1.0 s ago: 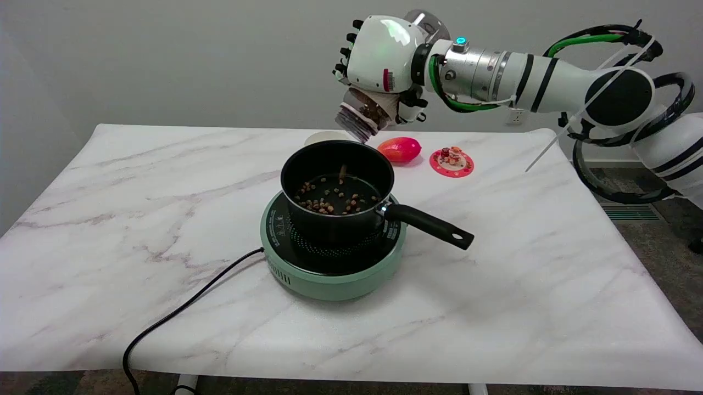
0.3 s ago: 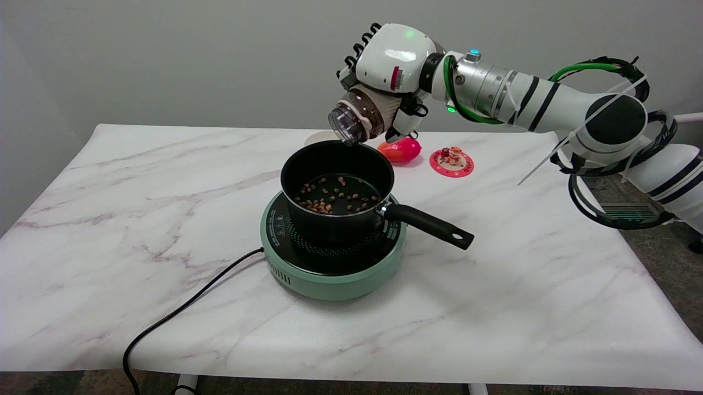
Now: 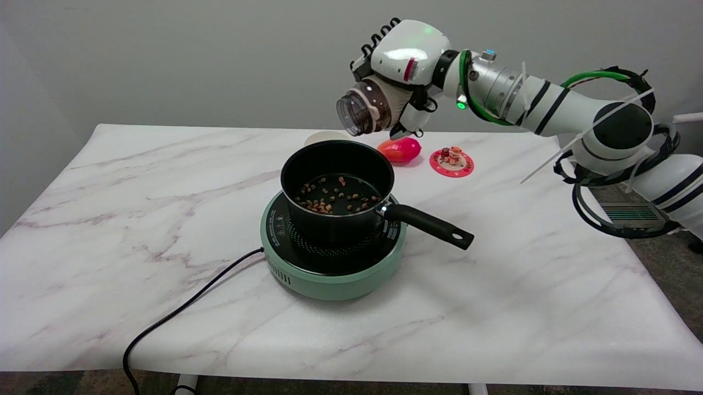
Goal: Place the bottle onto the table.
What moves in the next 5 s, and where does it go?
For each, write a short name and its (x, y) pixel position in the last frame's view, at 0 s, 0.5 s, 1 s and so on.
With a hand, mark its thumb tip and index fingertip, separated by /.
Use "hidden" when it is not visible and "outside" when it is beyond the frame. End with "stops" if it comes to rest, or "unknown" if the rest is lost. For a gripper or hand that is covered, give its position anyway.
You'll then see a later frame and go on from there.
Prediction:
clear bottle with beige sleeve: (400, 94) (438, 87) (487, 92) (504, 109) (514, 126) (517, 140) (510, 150) (507, 154) (507, 159) (510, 168) (514, 178)
five-fingered robot hand: (392, 136)/(360, 79) (422, 125)/(409, 61) (455, 123)/(464, 63) (472, 130)/(488, 80) (485, 136)/(504, 99) (490, 144)/(513, 114) (481, 151)/(505, 125) (479, 155)/(503, 129) (479, 159)/(503, 135) (481, 167)/(506, 143) (487, 182)/(513, 149)

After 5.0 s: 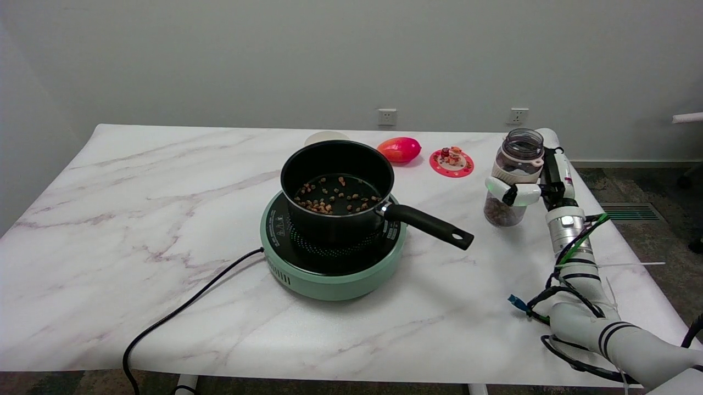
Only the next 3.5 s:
five-fingered robot hand: (487, 182)/(513, 149) (493, 192)/(518, 147) (499, 202)/(523, 144) (507, 206)/(531, 145) (517, 208)/(539, 146) (526, 210)/(548, 147) (553, 208)/(587, 150) (571, 206)/(615, 151)

